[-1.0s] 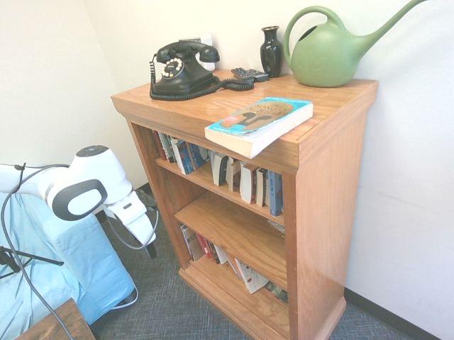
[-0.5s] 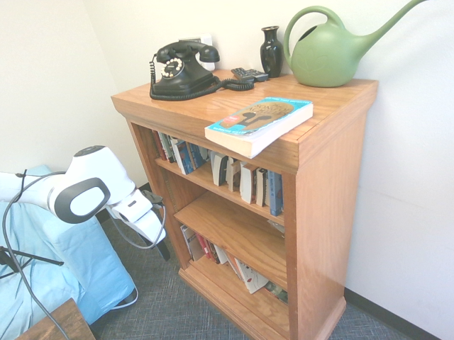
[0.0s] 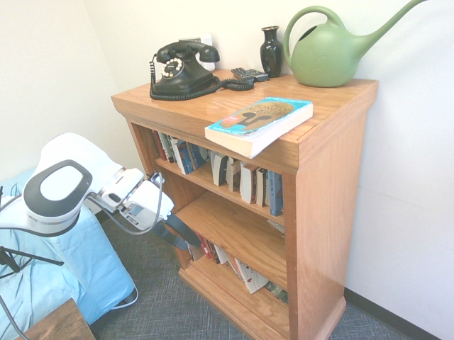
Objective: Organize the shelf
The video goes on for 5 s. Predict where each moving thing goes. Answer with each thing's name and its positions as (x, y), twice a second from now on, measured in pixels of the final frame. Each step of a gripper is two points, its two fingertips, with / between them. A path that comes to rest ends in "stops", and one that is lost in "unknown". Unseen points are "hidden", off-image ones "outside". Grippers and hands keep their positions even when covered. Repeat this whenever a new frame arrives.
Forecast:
blue paperback book: (260, 123) (260, 123) (260, 123) (260, 123) (260, 123) (259, 121) (257, 114) (248, 106) (193, 156) (164, 184) (159, 183)
gripper: (198, 237)/(186, 242) (205, 173)/(205, 198) (213, 135)/(217, 165) (240, 118)/(241, 149) (253, 113)/(252, 143) (252, 118)/(252, 137) (250, 123)/(250, 129) (235, 112)/(235, 117) (172, 172)/(172, 173) (148, 198)/(148, 198) (150, 193)/(149, 192)

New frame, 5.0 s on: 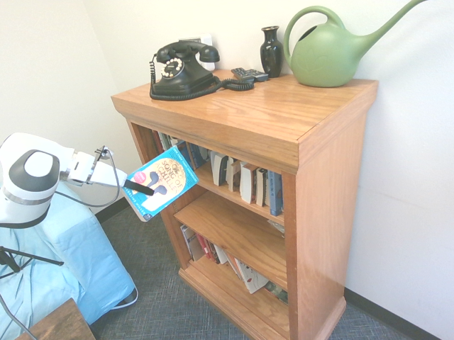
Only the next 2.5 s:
blue paperback book: (159, 183) (168, 171) (182, 165) (185, 163) (189, 158) (191, 158)
gripper: (150, 193)/(149, 192) (160, 178)/(157, 178) (177, 171)/(175, 170) (180, 168)/(178, 168) (187, 161)/(185, 161) (188, 160)/(186, 160)

